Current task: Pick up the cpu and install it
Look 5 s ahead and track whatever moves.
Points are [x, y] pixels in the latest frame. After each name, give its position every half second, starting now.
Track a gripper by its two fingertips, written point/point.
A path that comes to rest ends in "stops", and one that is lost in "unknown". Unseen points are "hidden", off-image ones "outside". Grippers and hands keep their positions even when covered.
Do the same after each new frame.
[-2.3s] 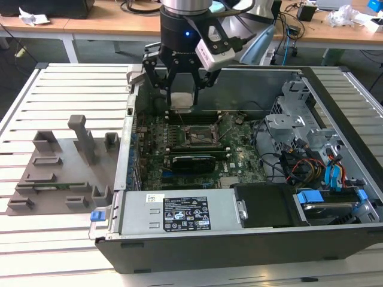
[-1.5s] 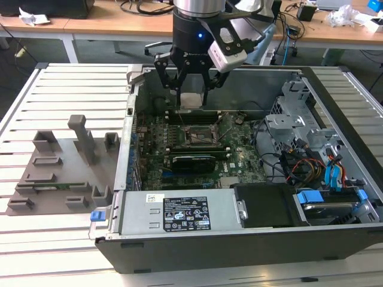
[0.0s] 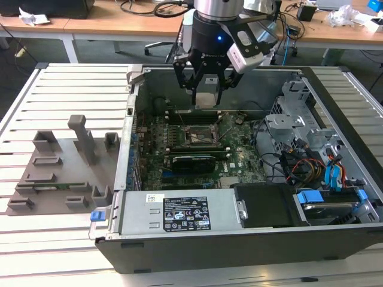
square silver CPU: [206, 100] [210, 100] [213, 100] [214, 100] [213, 101] [212, 107] stops
gripper: [215, 103]/[194, 104] [220, 103]/[199, 104] [222, 104]/[202, 104] [223, 104]/[203, 104] [222, 105]/[202, 105] [220, 111]/[201, 112] stops

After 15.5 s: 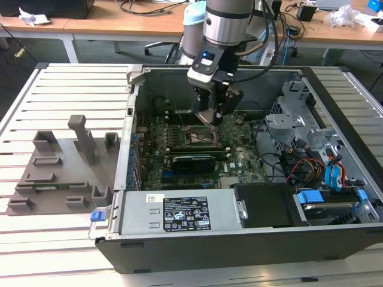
gripper: [215, 124]/[203, 113] [214, 124]/[203, 113] [213, 124]/[203, 113] [213, 124]/[203, 113] [212, 125]/[203, 113] [211, 125]/[204, 113] [211, 125]/[204, 113] [210, 124]/[204, 112] [210, 124]/[204, 112] stops

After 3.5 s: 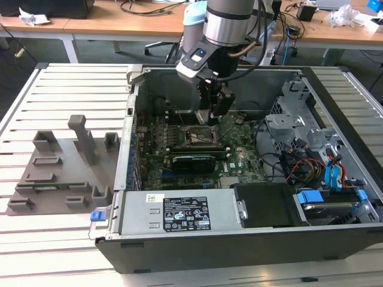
gripper: [210, 124]/[204, 112] [210, 124]/[204, 112] [208, 124]/[204, 112] [207, 124]/[204, 112] [208, 124]/[205, 112] [210, 124]/[208, 112] [211, 124]/[208, 112] [211, 125]/[207, 112] [207, 125]/[203, 113] [205, 127]/[203, 114] [204, 131]/[202, 118]

